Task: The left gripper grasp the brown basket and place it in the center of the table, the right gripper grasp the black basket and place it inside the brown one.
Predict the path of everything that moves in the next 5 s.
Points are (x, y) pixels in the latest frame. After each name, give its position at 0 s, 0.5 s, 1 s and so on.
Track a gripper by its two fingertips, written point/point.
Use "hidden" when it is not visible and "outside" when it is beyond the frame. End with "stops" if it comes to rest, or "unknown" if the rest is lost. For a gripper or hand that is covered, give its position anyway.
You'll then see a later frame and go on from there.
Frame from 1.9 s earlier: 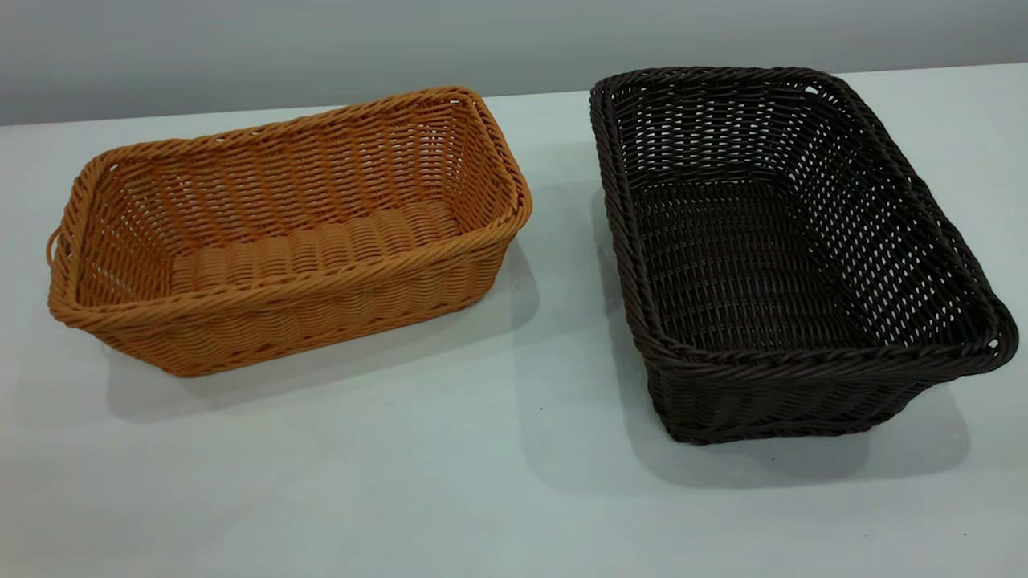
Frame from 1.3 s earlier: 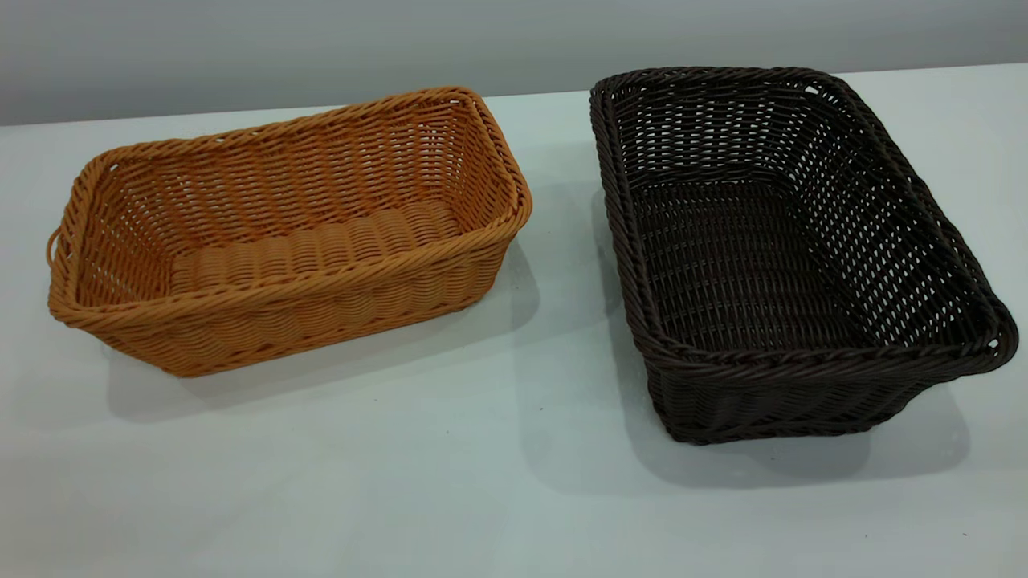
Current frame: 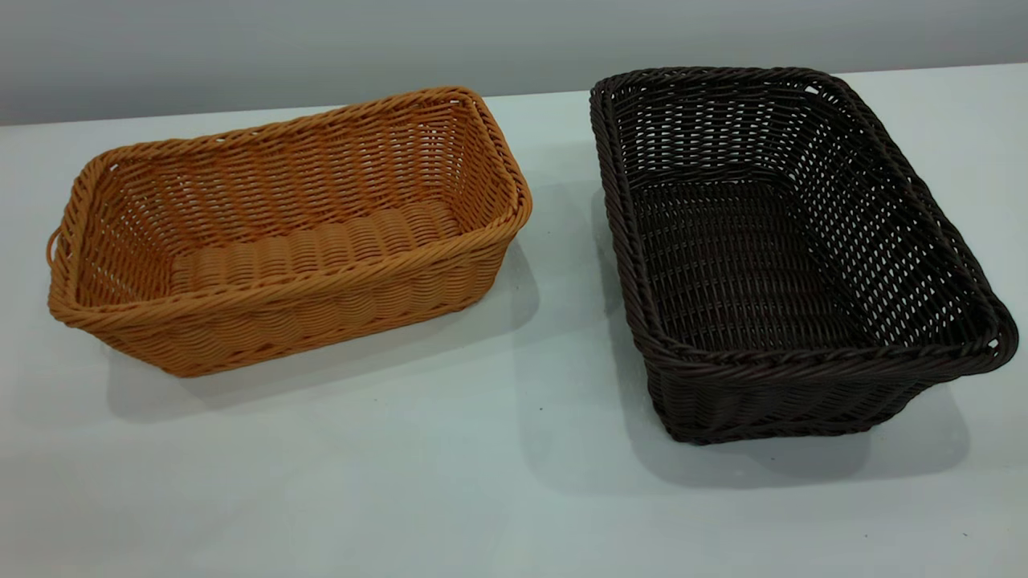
robot's left gripper: outside outside outside outside outside (153, 179)/(169, 233) (205, 274)/(217, 323) (219, 249)/(232, 297) (228, 237)/(240, 285) stops
robot's right gripper: outside outside outside outside outside outside outside outside (893, 186)/(932, 268) (870, 299)/(911, 372) (827, 333)/(861, 401)

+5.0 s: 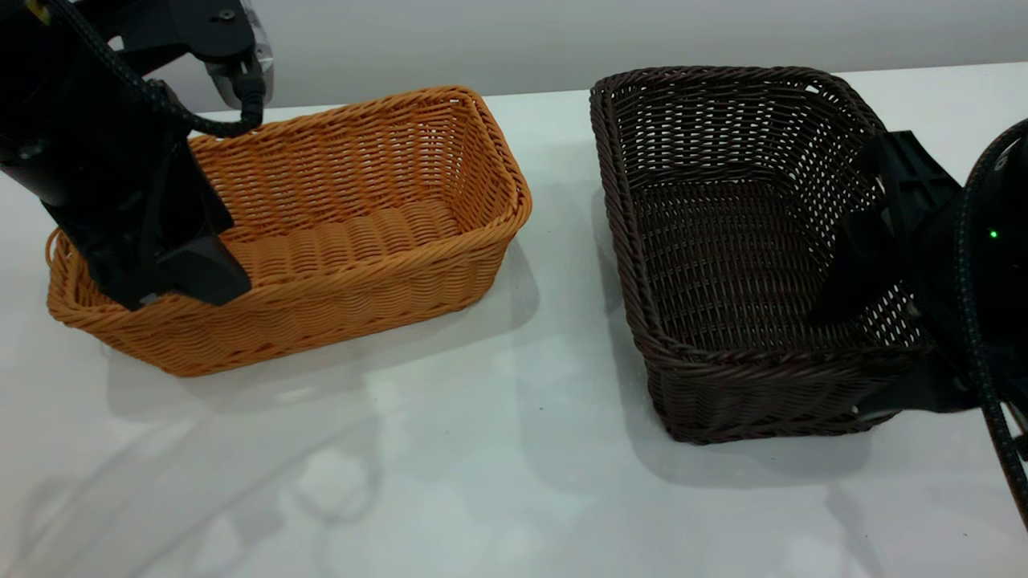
brown wicker basket: (294, 233) (294, 233) (294, 233) (294, 233) (294, 234) (294, 233) (347, 253) (440, 279) (462, 276) stops
black wicker basket: (790, 255) (790, 255) (773, 248) (761, 249) (763, 243) (781, 245) (832, 235) (873, 229) (890, 226) (888, 226) (885, 213)
robot's left gripper: (227, 241)/(238, 289) (230, 244)/(242, 292) (230, 243)/(242, 292) (253, 277)/(263, 323) (275, 305)/(282, 339) (278, 335)/(279, 348) (311, 376)/(308, 390) (400, 379)/(397, 394) (420, 380)/(418, 395) (421, 383)/(417, 420) (428, 296)/(432, 372)
robot's right gripper: (827, 333)/(861, 401) (803, 347)/(832, 409) (813, 373)/(828, 406) (816, 377)/(824, 394) (816, 367)/(823, 384) (827, 369)/(834, 385) (895, 360)/(903, 376) (951, 359)/(960, 375) (972, 355)/(981, 371) (972, 355)/(981, 370) (972, 330)/(981, 346)

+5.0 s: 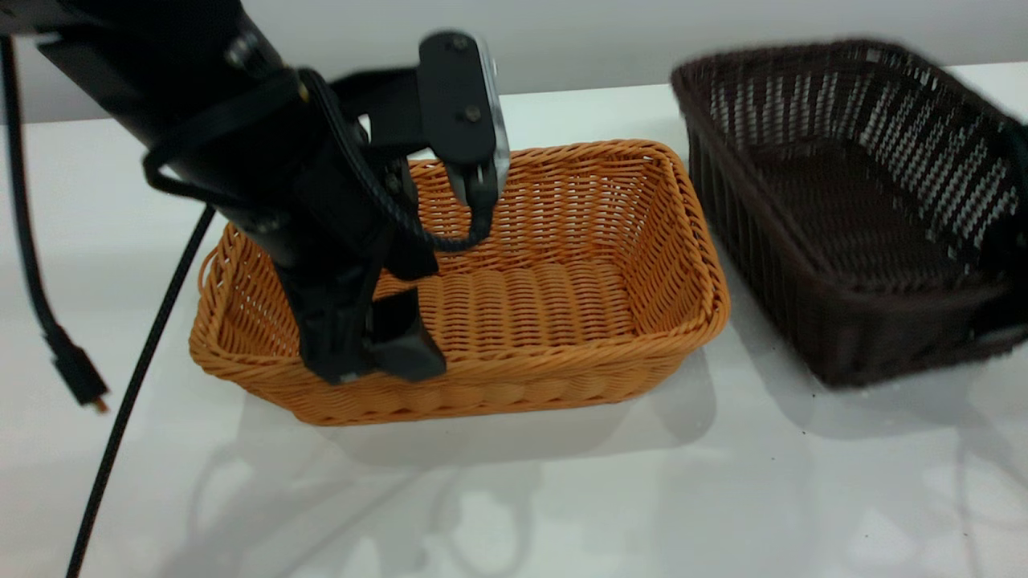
black wicker basket: (885, 212) (912, 98) (832, 66) (738, 46) (527, 109) (405, 132) (409, 149) (413, 155) (429, 202) (439, 240) (448, 245)
robot's left gripper: (428, 290)/(431, 367) (449, 213)/(459, 296) outside outside outside outside outside outside outside stops
robot's right gripper: (973, 323)/(982, 339) (1003, 220)/(1010, 237) (1010, 120)/(1024, 135) (968, 64)/(986, 75) (785, 100)/(803, 108) (672, 113)/(689, 119) (660, 152)/(676, 157) (651, 147)/(666, 152) (652, 191)/(667, 196) (651, 231)/(665, 235) (651, 236)/(671, 240)

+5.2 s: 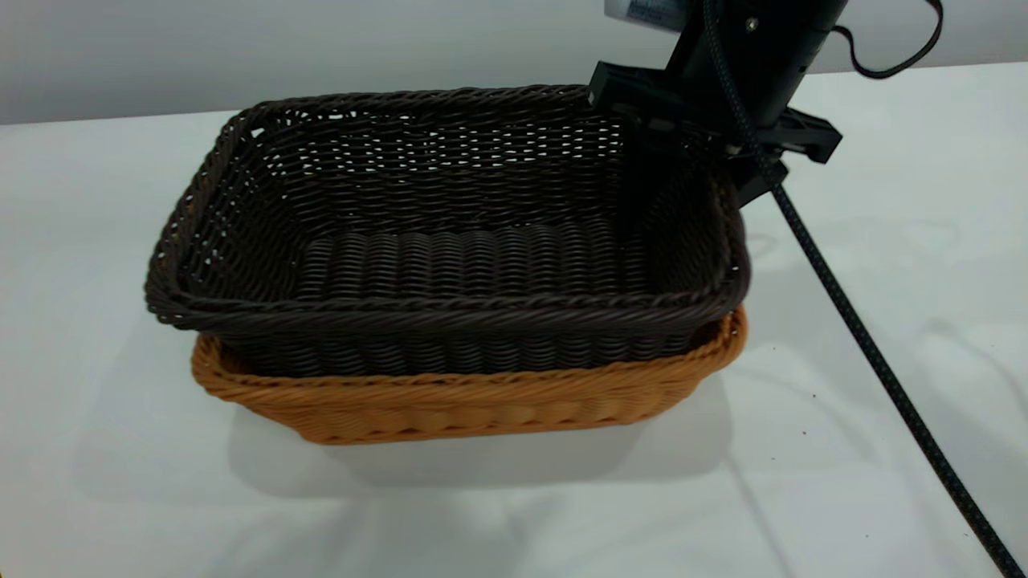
robot's right gripper: (640, 232)/(685, 241) (641, 188)/(710, 200) (661, 40)/(734, 50) outside outside outside outside outside outside outside outside

